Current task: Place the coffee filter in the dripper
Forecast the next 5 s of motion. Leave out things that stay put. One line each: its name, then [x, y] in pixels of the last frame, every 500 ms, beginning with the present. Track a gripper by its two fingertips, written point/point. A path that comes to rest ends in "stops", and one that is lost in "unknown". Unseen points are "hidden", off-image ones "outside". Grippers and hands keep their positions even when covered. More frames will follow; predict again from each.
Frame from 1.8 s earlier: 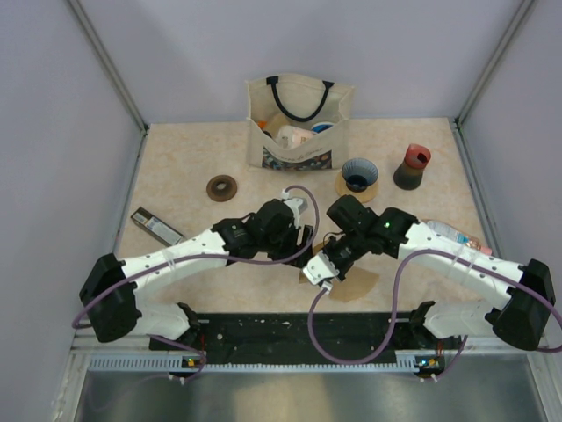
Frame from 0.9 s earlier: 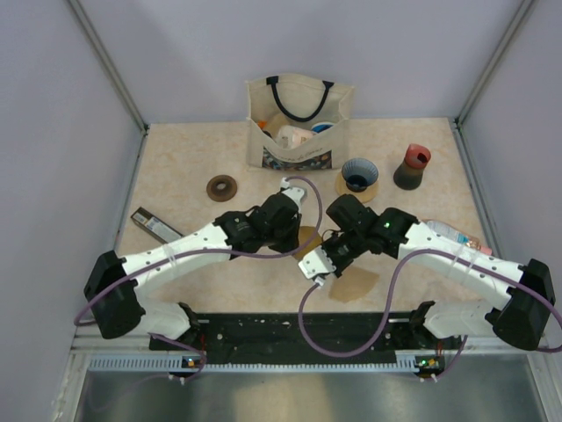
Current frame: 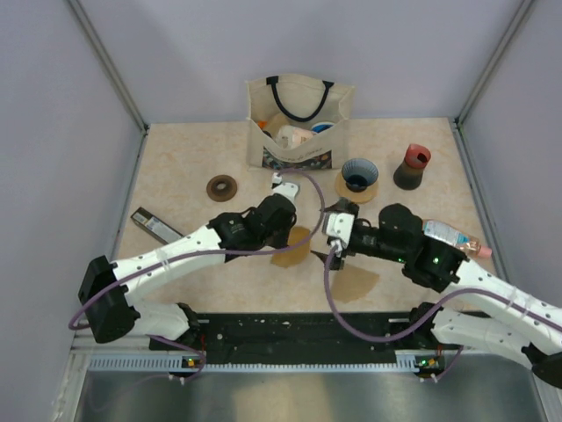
brown paper coffee filter: [291, 247] [285, 246] [281, 253] [281, 254] [280, 255] [281, 252] [285, 238] [302, 252] [304, 258] [300, 258] [296, 249]
robot's left gripper: [284, 234]/[286, 234] [283, 222]/[286, 222] [244, 253]/[265, 249] [265, 260]/[268, 259] [264, 264]/[264, 264] [270, 263]/[270, 263] [265, 262]/[270, 260] [243, 234]/[268, 228] [275, 245]/[295, 249] [284, 248]/[300, 252] [287, 244]/[287, 244]
robot's right gripper: [311, 248]/[321, 210] [326, 215]/[356, 208] [307, 250]/[332, 251] [288, 251]/[308, 258] [275, 247]/[293, 255] [272, 246]/[286, 252] [280, 242]/[280, 242] [311, 262]/[311, 262] [306, 258]/[305, 258] [310, 263]/[309, 262] [307, 263]/[307, 263]

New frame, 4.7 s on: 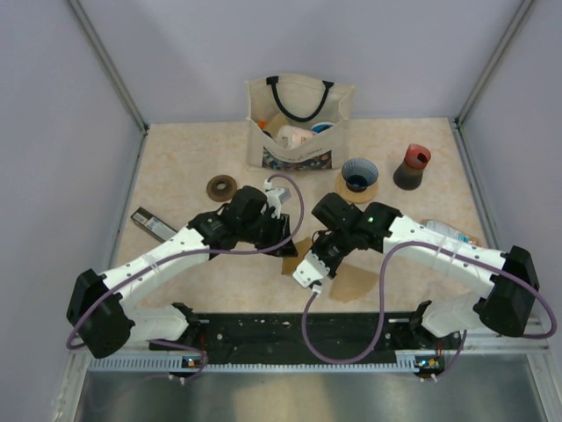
brown paper coffee filter: [299, 258] [295, 244] [286, 242] [281, 236] [278, 231] [282, 229] [291, 238] [333, 197] [357, 170] stops
robot's left gripper: [290, 252]/[297, 253] [280, 235]/[280, 235] [277, 231]/[277, 231] [259, 215]/[259, 215] [264, 217]/[264, 217] [270, 221]/[270, 221] [265, 225]/[282, 228] [237, 205]/[268, 207] [231, 214]/[262, 212] [231, 218]/[261, 215] [229, 221]/[259, 218]
robot's right gripper: [309, 262]/[309, 262] [304, 261]/[304, 260] [309, 264]/[292, 234] [311, 215]/[338, 191] [286, 234]/[308, 224] [291, 225]/[293, 224] [296, 222]/[297, 222] [336, 183]/[336, 183] [375, 140]/[376, 140] [368, 157]/[369, 157] [365, 164]/[366, 164]

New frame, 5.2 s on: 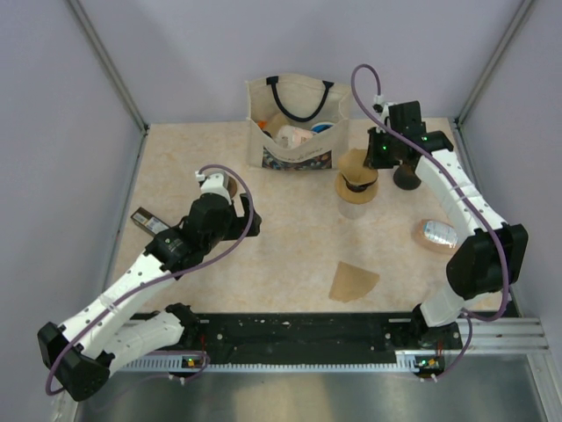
robot's right gripper: [365, 164]/[367, 164] [364, 158]/[378, 157] [374, 146]/[379, 145] [362, 160]/[363, 159] [357, 169]/[358, 168] [354, 181]/[354, 181] [353, 181]/[354, 181] [354, 180]/[354, 180] [355, 182]/[355, 182] [354, 170]/[355, 170] [355, 174]/[356, 174]

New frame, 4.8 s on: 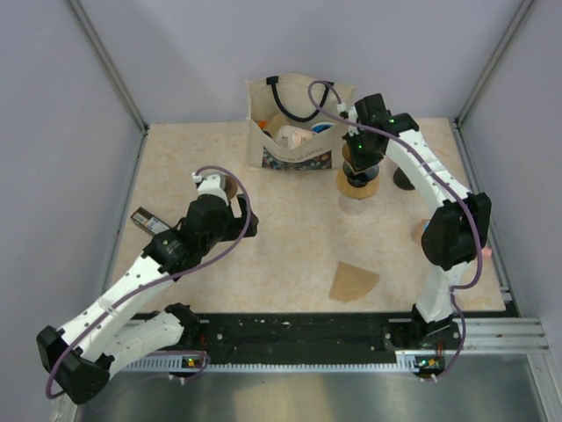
robot's left gripper: [225, 222]/[256, 219] [225, 222]/[256, 219] [225, 222]/[256, 219] [225, 222]/[256, 219] [225, 222]/[256, 219] [225, 222]/[256, 219] [225, 222]/[255, 219] [223, 230]/[252, 226] [224, 237]/[254, 233] [210, 235]/[238, 223] [200, 194]/[217, 182]
robot's right gripper: [354, 170]/[355, 170] [355, 180]/[355, 180] [354, 182]/[355, 182] [353, 180]/[354, 180] [352, 177]/[353, 177] [354, 169]/[354, 169] [358, 143]/[389, 138] [410, 184]/[445, 196] [394, 225]/[426, 238] [383, 238]/[414, 250] [381, 236]/[411, 246]

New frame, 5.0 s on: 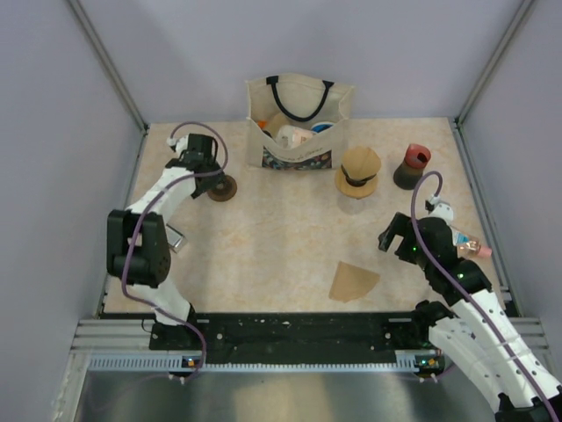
dark wooden ring: [221, 188] [221, 188] [221, 188] [222, 188] [229, 191] [265, 206] [293, 247] [301, 261] [300, 263] [338, 181] [410, 132]
robot's left gripper: [200, 192]/[218, 181] [204, 191]/[214, 185] [209, 193]/[219, 187] [211, 190]/[216, 188] [219, 195]/[219, 195] [268, 204]/[268, 204] [296, 242]/[296, 242] [301, 256]/[301, 256] [294, 238]/[304, 250] [208, 194]/[239, 186] [186, 215]/[216, 201]
robot's right gripper: [381, 236]/[411, 246] [382, 236]/[413, 245] [382, 237]/[413, 246] [382, 237]/[413, 246] [384, 233]/[414, 241] [343, 238]/[358, 220] [333, 257]/[327, 222] [314, 267]/[304, 247] [311, 260]/[310, 258] [335, 187]/[336, 186] [433, 122]/[434, 123]

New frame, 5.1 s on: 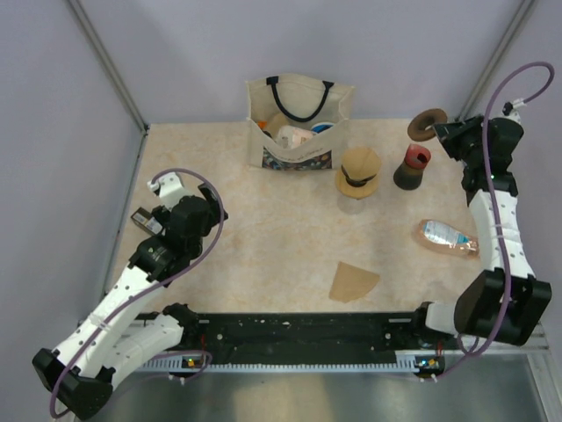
dark wooden ring: [427, 125] [417, 134] [416, 143] [417, 148] stops
robot's left gripper: [186, 217]/[216, 202] [186, 221]/[215, 206] [186, 221]/[215, 206] [186, 221]/[215, 206] [187, 221]/[216, 207] [187, 222]/[217, 207] [186, 232]/[214, 217] [199, 233]/[227, 220] [215, 224]/[244, 214] [221, 222]/[249, 214] [218, 222]/[247, 213]
robot's right gripper: [435, 127]/[436, 128] [426, 136]/[427, 138] [425, 149]/[425, 150] [426, 147]/[429, 157] [425, 152]/[432, 168] [434, 145]/[451, 169] [423, 179]/[442, 198] [426, 200]/[447, 223] [449, 234]/[471, 263] [458, 258]/[476, 290] [452, 265]/[466, 298]

